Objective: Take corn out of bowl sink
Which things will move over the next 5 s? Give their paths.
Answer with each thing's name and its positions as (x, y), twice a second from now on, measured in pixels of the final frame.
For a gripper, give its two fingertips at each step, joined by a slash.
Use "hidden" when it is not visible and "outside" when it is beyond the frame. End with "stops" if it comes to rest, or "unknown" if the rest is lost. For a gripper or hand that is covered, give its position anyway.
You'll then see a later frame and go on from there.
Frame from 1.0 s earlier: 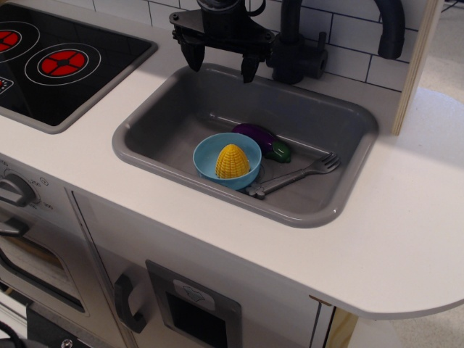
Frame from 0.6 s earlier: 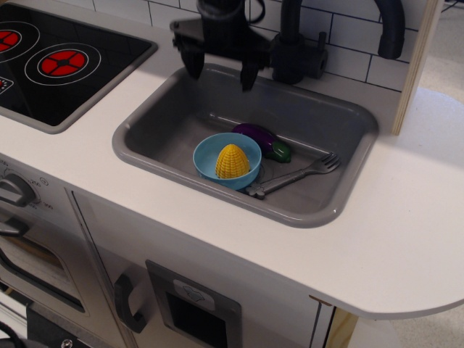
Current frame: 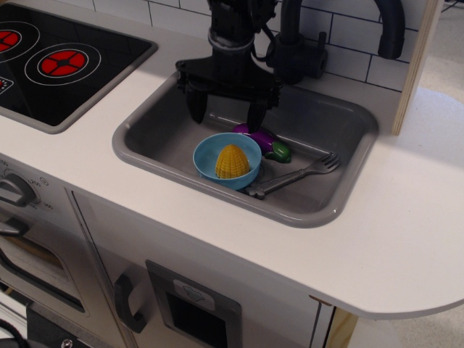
yellow toy corn: (232, 162) (232, 162) (232, 162) (232, 162) (228, 162) (226, 162) (231, 146) (223, 118) (201, 100) (204, 115) (211, 126)
black robot gripper: (198, 123)/(252, 133) (199, 139)/(252, 148) (197, 149)/(250, 158) (195, 155)/(247, 163) (196, 161)/(247, 168) (203, 163)/(244, 167) (213, 148)/(249, 149) (204, 120)/(240, 120) (183, 102)/(218, 102) (184, 113)/(223, 112) (186, 117)/(233, 117)

